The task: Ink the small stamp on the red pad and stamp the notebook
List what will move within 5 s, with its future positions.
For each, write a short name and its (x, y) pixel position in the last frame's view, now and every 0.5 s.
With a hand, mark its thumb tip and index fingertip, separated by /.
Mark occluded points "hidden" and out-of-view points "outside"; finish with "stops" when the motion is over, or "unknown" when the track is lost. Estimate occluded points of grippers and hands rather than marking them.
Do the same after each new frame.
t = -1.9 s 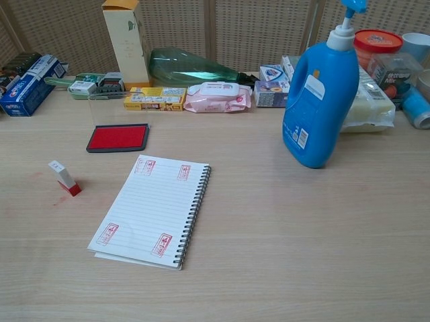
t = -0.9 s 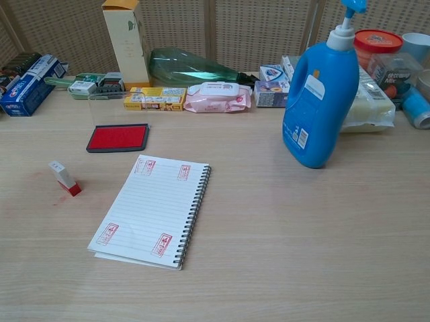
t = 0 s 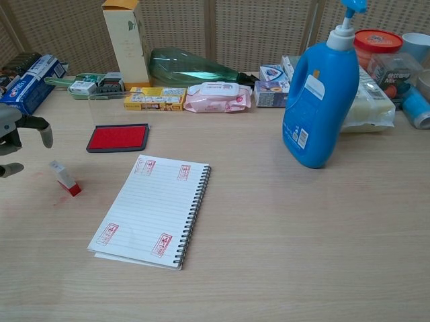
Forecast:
small white stamp with red base: (65, 178) (65, 178) (65, 178) (66, 178) (67, 176) (58, 156) (70, 126) (88, 121) (99, 126) (104, 130) (105, 130)
grey five-fingered robot hand: (22, 167)/(49, 146) (33, 175)/(59, 156) (45, 175)/(68, 159) (56, 174)/(76, 163) (58, 170)/(68, 168) (48, 150)/(58, 149) (60, 120)/(70, 120) (81, 115)/(90, 115) (94, 120)/(102, 120) (100, 124)/(108, 125) (101, 126)/(109, 128)

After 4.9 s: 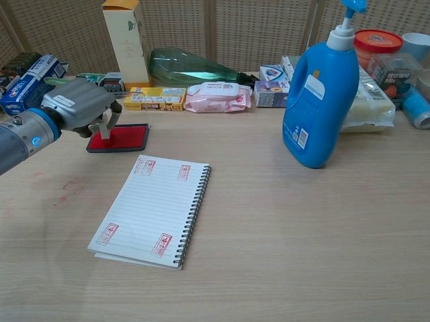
small white stamp with red base: (105, 130) (101, 129) (107, 114) (137, 133) (150, 174) (150, 182) (153, 188) (154, 188) (155, 187) (153, 184) (112, 97)
grey five-fingered robot hand: (101, 126)/(110, 128) (97, 127)/(105, 128) (100, 109)/(109, 109) (128, 127)/(138, 128) (141, 168)/(152, 170) (142, 177)/(152, 179) (146, 184)/(155, 187) (148, 184)/(157, 188) (148, 184)/(158, 187) (144, 180)/(155, 182) (99, 94)/(112, 93)

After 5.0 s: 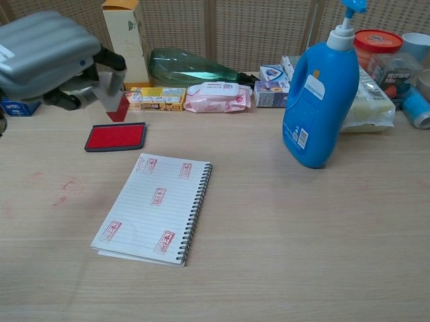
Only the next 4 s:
small white stamp with red base: (112, 97) (69, 142) (69, 169) (68, 171) (67, 174) (71, 175) stops
grey five-fingered robot hand: (99, 94)/(112, 93) (58, 138)/(71, 138) (60, 166)/(71, 166) (59, 167)/(70, 167) (57, 170)/(66, 167) (56, 169)/(67, 162) (43, 148)/(60, 136) (0, 84)/(29, 63) outside

